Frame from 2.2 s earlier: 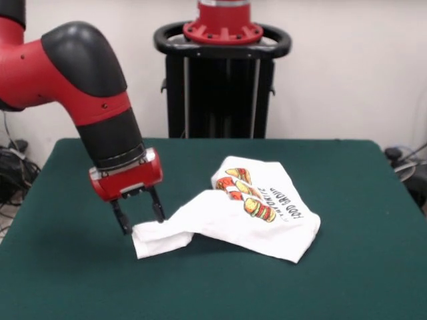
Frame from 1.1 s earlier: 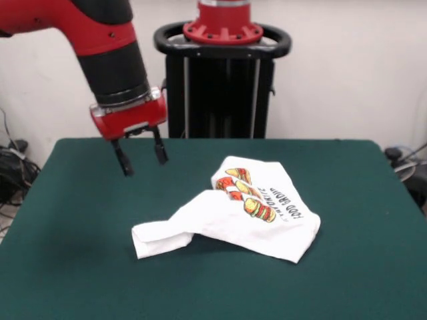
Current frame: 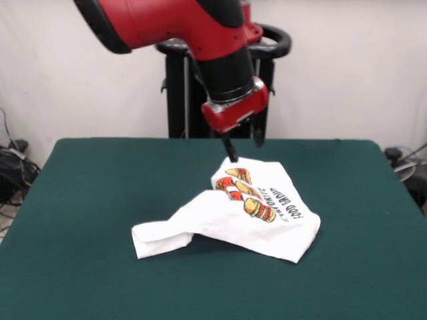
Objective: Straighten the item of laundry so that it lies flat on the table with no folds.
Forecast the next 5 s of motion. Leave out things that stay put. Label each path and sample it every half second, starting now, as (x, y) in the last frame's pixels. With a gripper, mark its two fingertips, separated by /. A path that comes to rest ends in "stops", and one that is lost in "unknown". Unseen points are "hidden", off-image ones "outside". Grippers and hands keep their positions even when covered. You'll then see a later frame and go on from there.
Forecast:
gripper: (261, 144)/(244, 155) (285, 158)/(269, 168) (286, 167)/(271, 177) (278, 168)/(264, 177) (278, 174)/(265, 183) (280, 183)/(267, 191) (272, 188)/(272, 188) (272, 187)/(272, 187) (279, 187)/(279, 187) (282, 186)/(281, 186) (281, 181)/(269, 188)

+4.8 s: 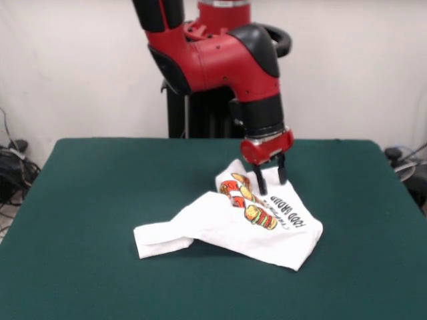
white printed towel: (243, 220) (242, 220) (242, 219) (242, 219) (242, 218) (233, 213) (231, 208) (231, 200) (225, 169) (224, 163) (224, 162)
gripper: (282, 184)/(276, 188) (280, 181)/(268, 188) (279, 183)/(267, 191) (272, 188)/(272, 188) (272, 188)/(272, 188) (258, 184)/(258, 184) (245, 176)/(245, 176) (241, 171)/(241, 171) (227, 138)/(227, 138) (223, 121)/(223, 121) (228, 121)/(228, 121)

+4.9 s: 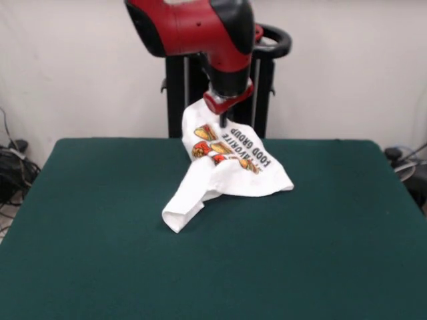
gripper: (229, 121)/(229, 121) (238, 119)/(235, 122) (242, 116)/(231, 125) (241, 117)/(229, 126) (239, 136)/(225, 143) (249, 143)/(234, 150) (259, 148)/(244, 154) (269, 152)/(253, 158) (284, 161)/(269, 167) (288, 168)/(275, 175) (278, 175)/(264, 182)

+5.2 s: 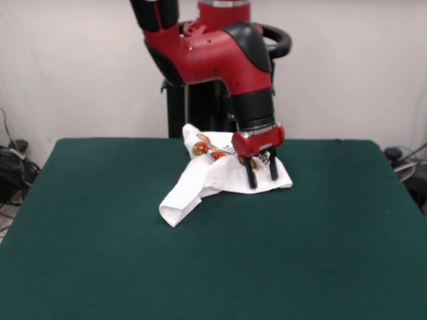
white printed towel: (223, 170) (223, 171) (223, 170) (223, 170) (222, 170) (219, 171) (220, 172) (221, 173) (220, 174) (222, 175) (229, 176)
gripper: (275, 177)/(261, 183) (274, 179)/(260, 185) (269, 182)/(265, 183) (267, 183)/(267, 183) (265, 182)/(265, 182) (260, 178)/(260, 178) (273, 176)/(273, 176) (281, 174)/(281, 174) (281, 170)/(281, 170) (283, 169)/(283, 169) (295, 166)/(295, 166)

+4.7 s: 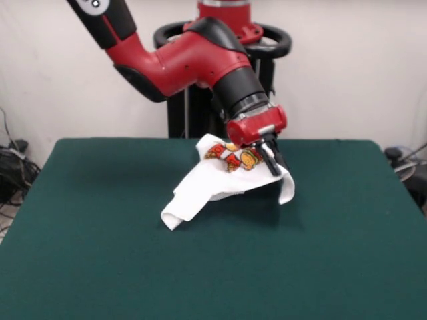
white printed towel: (223, 175) (233, 177) (240, 179) (246, 180) (251, 182) (256, 185) (257, 186) (256, 188) stops
gripper: (284, 169)/(284, 169) (298, 164)/(298, 164) (312, 161)/(312, 161) (322, 160)/(322, 160) (328, 159)/(328, 159) (336, 163)/(336, 163) (343, 159)/(332, 168) (336, 160)/(325, 169) (314, 170)/(302, 179) (286, 168)/(273, 176) (261, 164)/(247, 169)

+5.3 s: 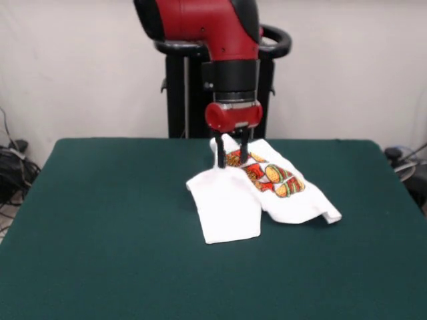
gripper: (246, 160)/(232, 164) (231, 158)/(216, 161) (215, 161)/(200, 164) (209, 169)/(194, 172) (208, 175)/(193, 179) (202, 177)/(186, 181) (188, 182)/(170, 185) (205, 183)/(188, 189) (217, 184)/(199, 191) (227, 184)/(209, 192) (232, 187)/(232, 187)

